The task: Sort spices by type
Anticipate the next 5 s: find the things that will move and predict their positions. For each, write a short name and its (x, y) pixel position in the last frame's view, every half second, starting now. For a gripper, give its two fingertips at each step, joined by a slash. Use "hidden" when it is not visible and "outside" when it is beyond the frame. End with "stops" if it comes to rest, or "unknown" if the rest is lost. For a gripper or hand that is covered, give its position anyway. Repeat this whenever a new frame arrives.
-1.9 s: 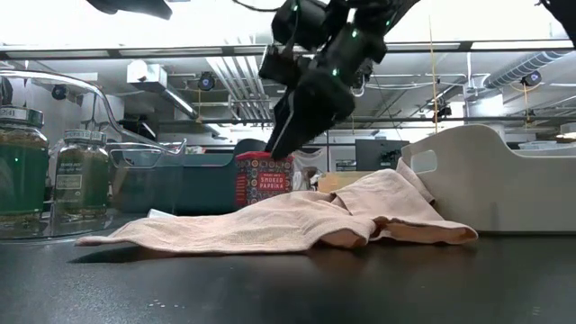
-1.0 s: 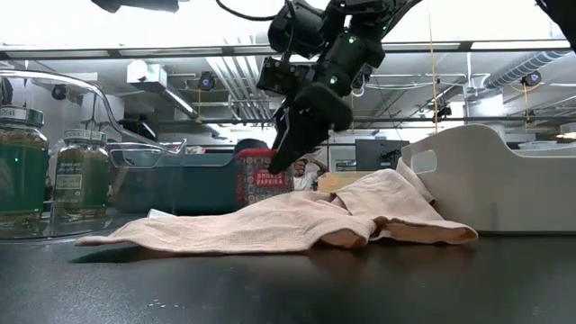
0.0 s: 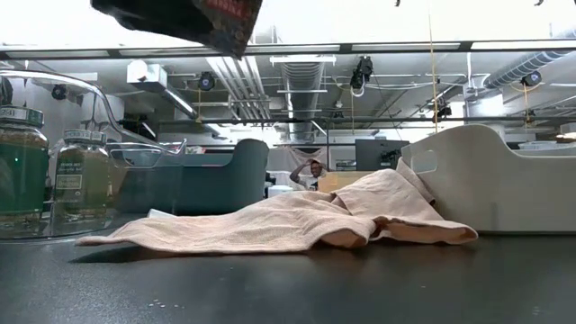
red smoked paprika tin: (229, 11) (227, 6) (225, 1) hidden hidden hidden hidden (256, 0) (257, 1) (226, 42) (170, 113)
left gripper: (212, 27)/(207, 41) outside outside outside outside outside outside outside outside outside (177, 102)/(157, 102)
right gripper: outside outside outside outside outside outside outside (266, 3)/(264, 17) (266, 5)/(269, 21) (283, 20)/(295, 37) (308, 47)/(324, 61)

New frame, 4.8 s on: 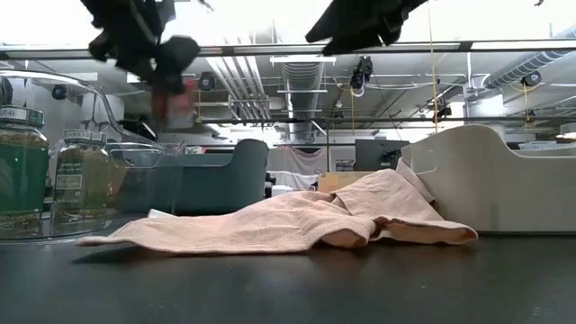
red smoked paprika tin: (174, 103) (164, 127) (161, 154) (166, 171) hidden hidden hidden hidden hidden hidden hidden
left gripper: (181, 92)/(162, 92) (172, 117)/(151, 118) (170, 141)/(148, 141) (177, 152)/(155, 151) (181, 146)/(155, 146) (186, 140)/(156, 141) (190, 83)/(172, 88) (207, 38)/(201, 43) (286, 9)/(281, 18) (222, 47)/(226, 65) (157, 35)/(170, 52)
right gripper: (306, 39)/(321, 54) (312, 60)/(328, 71) (315, 73)/(332, 82) (314, 74)/(331, 83) (315, 75)/(332, 84) (315, 75)/(332, 84) (307, 39)/(314, 55) (309, 1)/(311, 20) (279, 13)/(292, 25) (328, 3)/(300, 25) (380, 0)/(352, 18)

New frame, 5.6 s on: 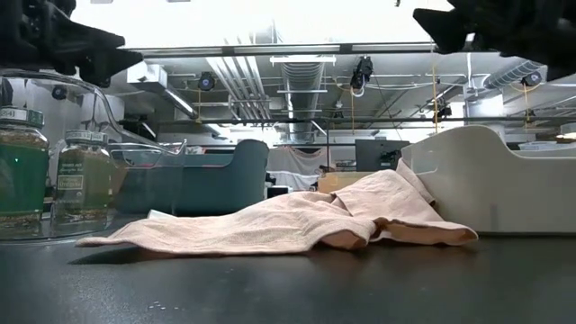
left gripper: (125, 40)/(143, 58) (131, 65)/(150, 82) (131, 64)/(150, 81) (131, 64)/(150, 81) (131, 65)/(150, 82) (134, 68)/(151, 84) (139, 72)/(153, 85) stops
right gripper: (447, 0)/(413, 14) (477, 7)/(440, 25) (491, 0)/(451, 14) (500, 0)/(458, 12) (492, 13)/(453, 30) (482, 47)/(446, 55) (473, 68)/(440, 79) (473, 65)/(440, 86) stops

